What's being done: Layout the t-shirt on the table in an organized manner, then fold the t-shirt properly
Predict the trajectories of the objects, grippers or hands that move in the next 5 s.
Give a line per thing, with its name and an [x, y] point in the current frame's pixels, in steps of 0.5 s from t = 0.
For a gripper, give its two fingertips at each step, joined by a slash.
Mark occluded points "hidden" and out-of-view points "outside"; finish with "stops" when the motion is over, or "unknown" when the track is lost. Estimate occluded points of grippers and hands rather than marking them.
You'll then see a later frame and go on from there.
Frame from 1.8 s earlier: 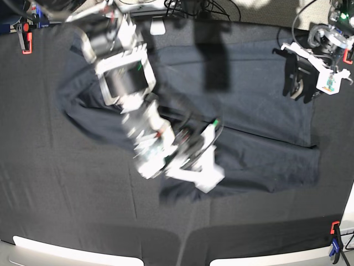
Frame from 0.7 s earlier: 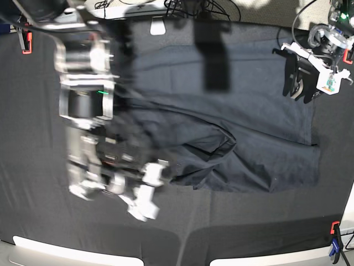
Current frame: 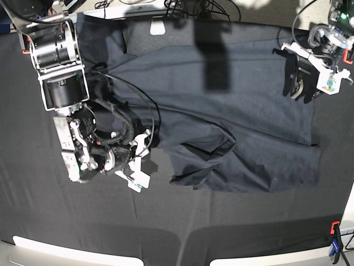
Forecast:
dark navy t-shirt: [202, 105] [202, 105] [196, 108] [186, 114] [173, 117] [173, 117] [173, 117] [173, 117] [173, 117] [172, 118] [171, 120]
robot's left gripper: [303, 102]/[292, 97] [299, 100]/[288, 96] [299, 100]/[288, 96] [299, 100]/[288, 96] [299, 100]/[288, 96] [299, 100]/[288, 96] [299, 100]/[288, 96] [299, 99]/[288, 95] stops
robot's right gripper: [156, 143]/[149, 149] [161, 135]/[161, 135] [106, 161]/[105, 161] [51, 166]/[51, 166] [63, 184]/[55, 185] [96, 205]/[85, 206] [99, 192]/[95, 192] [69, 226]/[69, 226] [95, 215]/[82, 214] [112, 183]/[109, 184] [78, 240]/[69, 240]

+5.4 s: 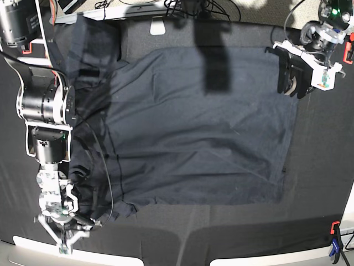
dark navy t-shirt: [170, 121] [170, 121] [170, 121] [170, 121] [172, 122] [181, 118] [191, 110] stops
robot's left gripper: [296, 98]/[286, 94] [301, 129]/[291, 126] [292, 93]/[283, 89] [300, 65]/[292, 63] [305, 72]/[304, 72] [324, 60]/[323, 60] [331, 52]/[324, 51] [337, 70]/[324, 66] [317, 156]/[306, 155] [299, 186]/[288, 186] [297, 181]/[286, 183]
robot's right gripper: [81, 235]/[67, 234] [94, 193]/[80, 194] [92, 161]/[77, 164] [82, 147]/[67, 149] [82, 147]/[67, 149] [82, 148]/[67, 150] [82, 156]/[67, 157] [82, 155]/[67, 156] [100, 147]/[85, 149] [112, 145]/[97, 147] [112, 141]/[97, 143]

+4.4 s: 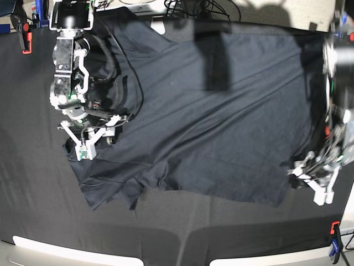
dark navy t-shirt: [191, 109] [193, 111] [194, 112] [197, 114] [200, 115] stops
robot's left gripper: [303, 185]/[293, 186] [296, 182]/[285, 184] [276, 182]/[269, 182] [309, 192]/[309, 192] [318, 196]/[316, 197] [310, 192]/[301, 194] [304, 188]/[295, 187] [321, 137]/[310, 135] [331, 78]/[320, 75] [342, 52]/[331, 50] [328, 52]/[317, 50]
robot's right gripper: [112, 145]/[98, 147] [112, 141]/[97, 143] [112, 141]/[97, 143] [112, 140]/[97, 142] [112, 140]/[97, 142] [111, 147]/[96, 149] [120, 140]/[104, 146] [101, 101]/[84, 107] [94, 94]/[78, 100] [91, 93]/[75, 100] [91, 93]/[75, 100]

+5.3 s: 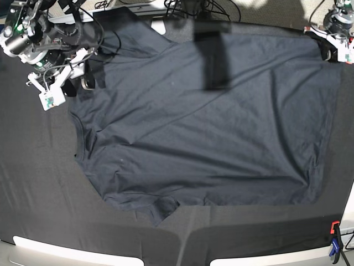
robot's left gripper: [320, 57]/[320, 56] [324, 69]/[324, 69] [324, 70]/[324, 70] [324, 70]/[324, 70] [324, 70]/[324, 70] [324, 70]/[324, 70] [330, 71]/[320, 68] [317, 57]/[309, 47] [328, 42]/[323, 31] [333, 50]/[328, 40] [327, 40]/[323, 30]
robot's right gripper: [91, 90]/[75, 97] [62, 78]/[47, 82] [73, 55]/[60, 58] [94, 47]/[81, 48] [100, 62]/[87, 63] [110, 71]/[107, 72] [99, 62]/[99, 62] [91, 64]/[91, 65] stops

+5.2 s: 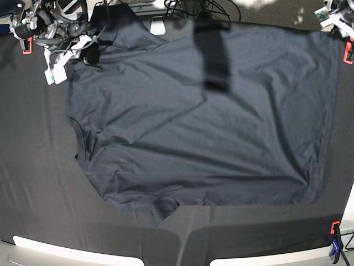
robot's left gripper: [332, 36]/[328, 28] [331, 41]/[330, 39] [331, 38]/[327, 30] [340, 44]/[335, 37] [350, 52]/[344, 46] [335, 45]/[331, 38] [344, 51]/[337, 41] [330, 43]/[326, 35] [335, 39]/[331, 29] [331, 45]/[327, 35] [335, 45]/[330, 36]

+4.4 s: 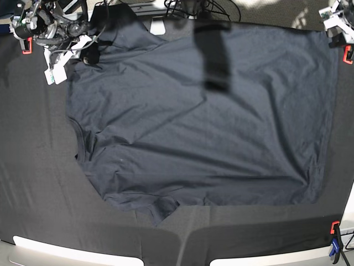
dark navy t-shirt: [200, 113] [200, 113] [200, 113] [200, 119] [199, 133] [201, 144] [202, 149] stops
robot's left gripper: [335, 48]/[331, 38] [335, 41]/[331, 31] [331, 38]/[331, 37] [342, 59]/[341, 58] outside outside [336, 122]/[335, 122] [346, 132]/[337, 129] [346, 127]/[337, 121] [334, 85]/[328, 76] [328, 93]/[322, 84]
robot's right gripper: [91, 65]/[91, 65] [92, 65]/[91, 66] [91, 67]/[91, 68] [88, 70]/[87, 70] [84, 86]/[83, 86] [82, 131]/[82, 131] [103, 137]/[103, 138] [101, 152]/[90, 154] [77, 152]/[66, 157] [78, 138]/[66, 143] [79, 134]/[67, 139]

